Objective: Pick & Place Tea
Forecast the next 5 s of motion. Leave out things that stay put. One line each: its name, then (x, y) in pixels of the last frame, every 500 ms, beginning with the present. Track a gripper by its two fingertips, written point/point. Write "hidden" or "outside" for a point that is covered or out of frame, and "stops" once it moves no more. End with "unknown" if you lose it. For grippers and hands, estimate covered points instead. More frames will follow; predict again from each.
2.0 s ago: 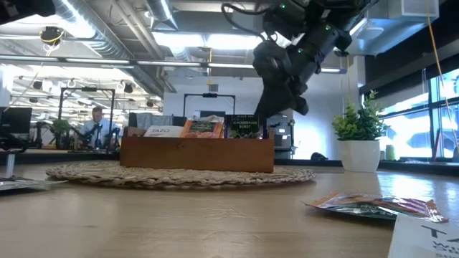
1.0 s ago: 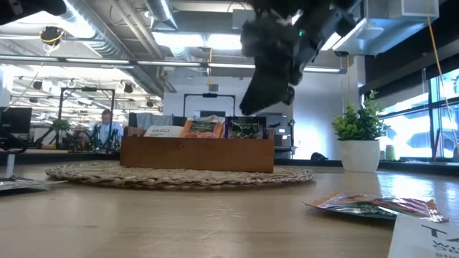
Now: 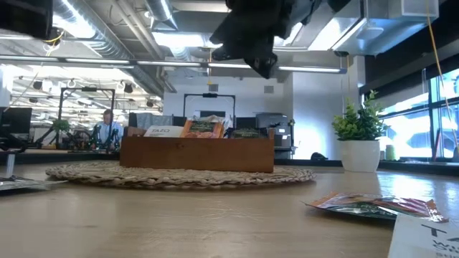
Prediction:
purple blackberry tea packet: (10, 183) (10, 184) (14, 193) (14, 193) (41, 202) (88, 220) (104, 216) (115, 211) (118, 208) (116, 207) (112, 206)
orange peach tea packet: (374, 206) (374, 206) (374, 206) (374, 206) (374, 206) (374, 206) (373, 202) (342, 196) (328, 193) (336, 192) (332, 191)
robot's left gripper: outside outside outside outside outside (41, 240)/(41, 240) (70, 229)/(70, 229) (89, 217)/(89, 217) (105, 213)/(105, 213) (108, 213)/(108, 213) (110, 211)/(110, 211)
robot's right gripper: (210, 43)/(212, 57) (213, 57)/(216, 74) (173, 138)/(185, 161) (101, 17)/(113, 54) (120, 69)/(138, 110) (195, 145)/(240, 216) (187, 181)/(226, 228) (167, 180)/(204, 220) (148, 158)/(183, 202) (177, 191)/(201, 216) (171, 186)/(179, 196)

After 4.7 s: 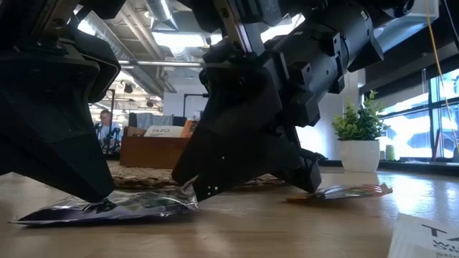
purple blackberry tea packet: (115, 207) (111, 205) (112, 206) (110, 156) (161, 87) (230, 80) (250, 107) (246, 133) (245, 143) stops
orange peach tea packet: (340, 192) (327, 191) (319, 189) stops
robot's left gripper: (109, 212)/(109, 212) (109, 211)/(109, 211) (121, 195)/(121, 195) (98, 53)/(98, 53) outside outside outside outside outside outside (209, 18)/(209, 17)
robot's right gripper: (180, 193)/(194, 208) (170, 185)/(179, 195) (177, 194)/(178, 194) (154, 143)/(154, 143) (166, 37)/(166, 37) (253, 71)/(253, 71) (248, 86)/(248, 86) (247, 109)/(247, 109) (243, 91)/(244, 93) outside outside/(334, 24)

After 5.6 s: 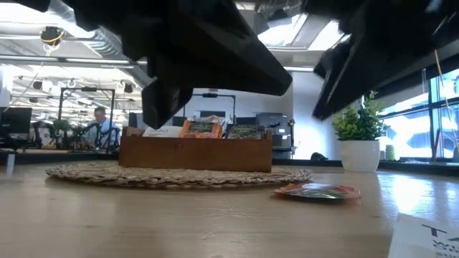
orange peach tea packet: (318, 191) (318, 191) (309, 190) (288, 189) (276, 188) (271, 188) (266, 164) (269, 56) (281, 0) (259, 0) (241, 0)
robot's left gripper: (288, 83)/(288, 83) (282, 98)/(297, 74) (268, 107)/(275, 95) (241, 161)/(229, 177) (237, 172)/(226, 192) (223, 189)/(218, 197) (219, 184)/(219, 184) (232, 31)/(232, 31) outside outside outside
robot's right gripper: (331, 107)/(318, 118) (327, 150)/(315, 155) (320, 174)/(312, 180) (300, 185)/(298, 196) (281, 188)/(283, 202) (287, 194)/(288, 207) (287, 171)/(286, 186) (296, 13)/(288, 46) outside outside outside

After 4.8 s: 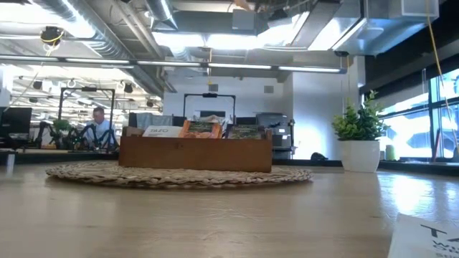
orange peach tea packet: (245, 0) (235, 0) (237, 0) (236, 0) (235, 0) (234, 0) (234, 0) (234, 0) (232, 0) (230, 0) (225, 0)

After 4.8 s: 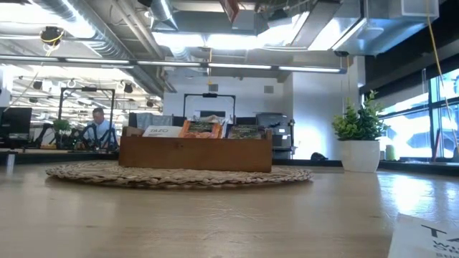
orange peach tea packet: (229, 0) (219, 0) (222, 0) (214, 38) (206, 75) (198, 113) (198, 118) (198, 123) (198, 128) (199, 130) (199, 132)
robot's right gripper: outside outside outside (224, 15)/(224, 15) (213, 74)/(213, 75) (206, 102)/(206, 102) (209, 115)/(210, 116) (211, 124)/(217, 127) (198, 90)/(205, 97) (214, 100)/(219, 106) (209, 99)/(211, 104)

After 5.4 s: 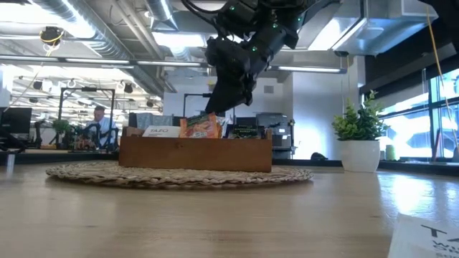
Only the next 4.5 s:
white and orange Tazo tea packet: (448, 257) (448, 257) (448, 257) (448, 257) (448, 257) (448, 257) (447, 257) (439, 257) (380, 238) (273, 218)
robot's left gripper: outside outside outside outside outside outside (230, 10)/outside outside outside (178, 57)/(179, 39)
robot's right gripper: (207, 112)/(209, 117) (207, 113)/(207, 113) (205, 114)/(205, 114) (210, 117)/(211, 117) (213, 115)/(221, 118) (267, 54)/(267, 64) outside/(415, 2) outside outside/(412, 246) (297, 202)/(263, 176)

